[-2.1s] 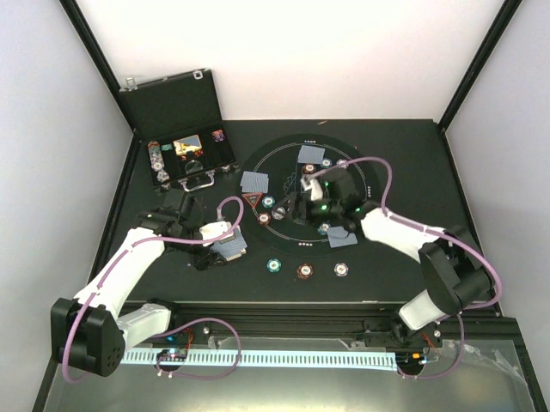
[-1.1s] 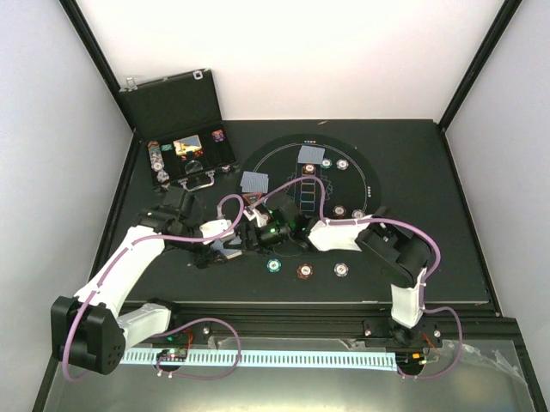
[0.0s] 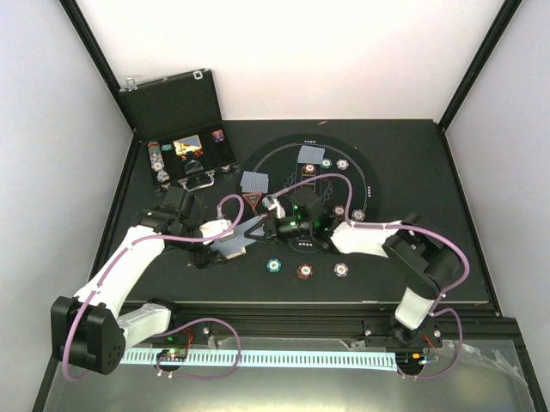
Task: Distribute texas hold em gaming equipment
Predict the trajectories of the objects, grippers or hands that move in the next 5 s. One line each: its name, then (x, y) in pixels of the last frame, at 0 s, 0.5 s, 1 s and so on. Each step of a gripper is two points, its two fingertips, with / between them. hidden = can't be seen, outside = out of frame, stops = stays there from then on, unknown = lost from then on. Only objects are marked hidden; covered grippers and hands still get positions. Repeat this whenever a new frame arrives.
blue-backed playing card: (248, 231) (308, 229) hidden hidden hidden hidden hidden hidden hidden hidden (336, 241)
red-suited playing card: (229, 243) (227, 244) (226, 244) (226, 244) (227, 244) (227, 244) (232, 243) (240, 241) (251, 238) (269, 208) (285, 171)
robot's right gripper: (246, 234)/(246, 234) (310, 219)/(310, 219) (336, 233)/(342, 237) (328, 224)/(347, 234) (239, 235)/(254, 241) (222, 246)/(232, 252) (221, 246)/(230, 251) (236, 242)/(240, 244) (249, 236)/(249, 236) (268, 222)/(268, 222) (298, 164)/(298, 164)

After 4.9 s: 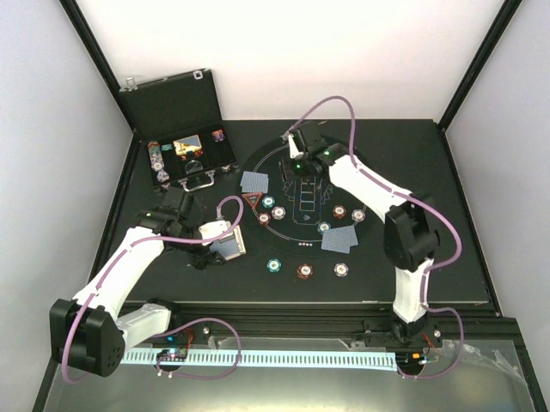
red-suited playing card: (285, 171) hidden hidden hidden (289, 189) stops
robot's right gripper: (286, 168)/(286, 168) (287, 176)/(287, 176) (290, 195)/(297, 181) (288, 203)/(306, 179) (312, 150)/(343, 147) (260, 213)/(277, 216) (232, 242)/(246, 247) (228, 245)/(240, 251) (218, 246)/(227, 251) (223, 246)/(231, 250) (236, 241)/(240, 243)

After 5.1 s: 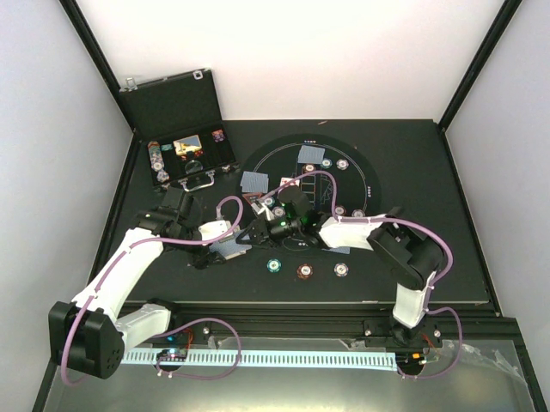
black-suited playing card: (235, 241) (241, 239) (250, 233) (282, 195) hidden hidden (305, 192) hidden (304, 195) stops
robot's right gripper: (237, 241)/(240, 242) (244, 238)/(244, 238) (255, 232)/(255, 232) (286, 192)/(286, 192) (313, 174)/(313, 174) (304, 183)/(304, 183) (301, 208)/(312, 193) (301, 206)/(320, 194) (268, 210)/(288, 211) (233, 244)/(248, 244) (224, 250)/(237, 252)

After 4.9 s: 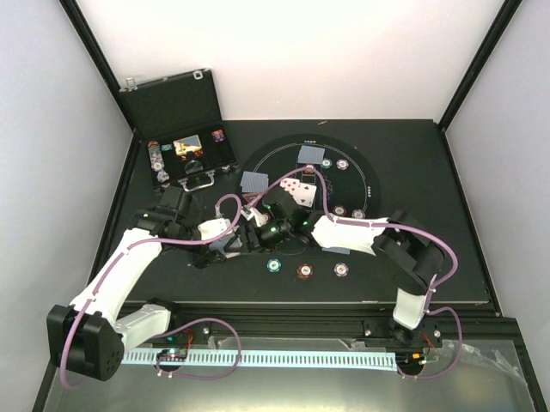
black-suited playing card: (225, 244) (225, 243) (232, 242) (239, 239) (270, 213) hidden (318, 185) hidden hidden (316, 192) (316, 192)
robot's right gripper: (225, 250)/(239, 251) (222, 249)/(232, 252) (235, 241)/(240, 243) (241, 239)/(241, 239) (273, 213)/(273, 213) (323, 175)/(323, 175) (316, 188)/(317, 187) (305, 202)/(323, 186) (272, 197)/(300, 190) (233, 239)/(252, 241) (224, 248)/(240, 252)

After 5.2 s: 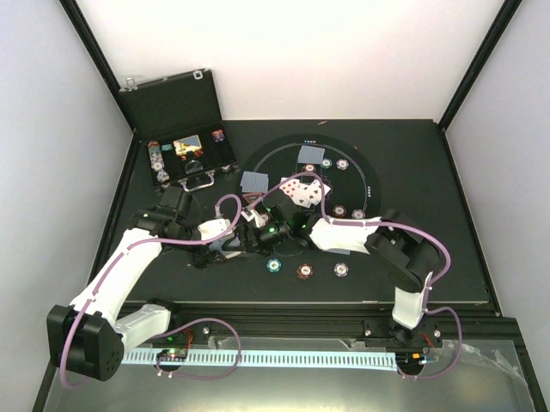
blue-backed playing card: (225, 244) (227, 242) (237, 236) (251, 228) (302, 197) (344, 178) (339, 191) (339, 194) hidden (339, 194) (339, 194)
robot's right gripper: (223, 248)/(237, 253) (221, 248)/(232, 254) (238, 238)/(242, 240) (245, 233)/(245, 233) (308, 194)/(308, 194) (341, 179)/(341, 179) (340, 188)/(348, 195) (337, 183)/(355, 191) (255, 222)/(274, 225) (230, 249)/(247, 252) (222, 250)/(236, 254)

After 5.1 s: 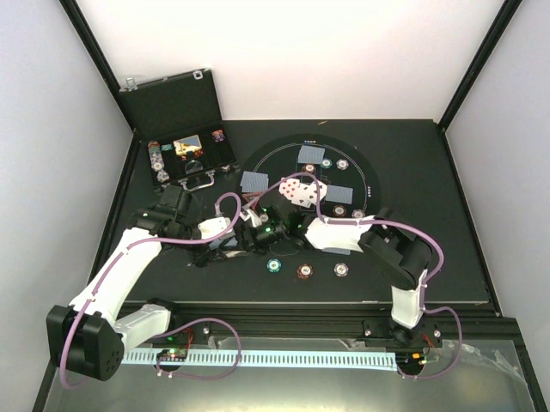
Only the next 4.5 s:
blue-backed card deck: (226, 241) (226, 241) (227, 242) (227, 242) (226, 242) (213, 239) (198, 235) (198, 238) (198, 242) (198, 243)
blue-backed playing card: (226, 240) (230, 239) (238, 236) (246, 234) (291, 207) (331, 190) (344, 191) stops
robot's left gripper: (222, 240)/(227, 258) (221, 240)/(226, 258) (221, 240)/(226, 259) (221, 241)/(226, 259) (221, 240)/(226, 258) (201, 237)/(209, 252) (191, 235)/(200, 248) (192, 237)/(201, 250) (188, 231)/(203, 252) (175, 188)/(201, 203)
robot's right gripper: (220, 248)/(233, 252) (229, 242)/(237, 245) (238, 238)/(240, 239) (245, 235)/(245, 235) (285, 207)/(285, 207) (342, 185)/(342, 185) (343, 184)/(350, 189) (348, 185)/(363, 194) (360, 184)/(386, 197) (399, 189)/(429, 205)

